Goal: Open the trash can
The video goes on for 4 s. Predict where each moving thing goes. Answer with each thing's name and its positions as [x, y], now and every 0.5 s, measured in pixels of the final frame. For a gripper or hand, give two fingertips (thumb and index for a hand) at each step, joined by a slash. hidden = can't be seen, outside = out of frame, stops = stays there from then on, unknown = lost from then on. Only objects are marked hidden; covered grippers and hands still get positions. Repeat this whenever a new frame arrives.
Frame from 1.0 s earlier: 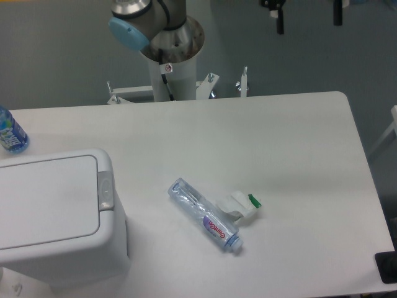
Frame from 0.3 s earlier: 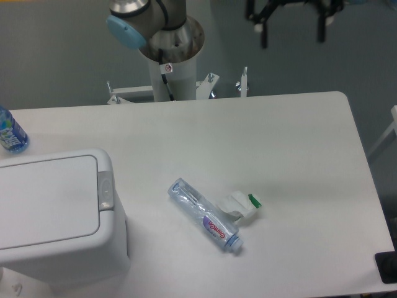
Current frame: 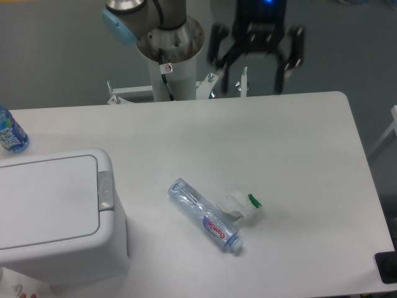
human hand: outside [9, 285]/[19, 279] [6, 289]/[15, 282] [1, 296]/[8, 287] outside outside outside outside outside
gripper: [270, 90]/[219, 89] [200, 171]/[153, 169] [176, 196]/[132, 200] [161, 195]/[116, 197] [156, 195]/[111, 198] [157, 197]/[112, 200] [157, 198]/[113, 200] [158, 199]/[114, 202] [177, 195]/[126, 196]

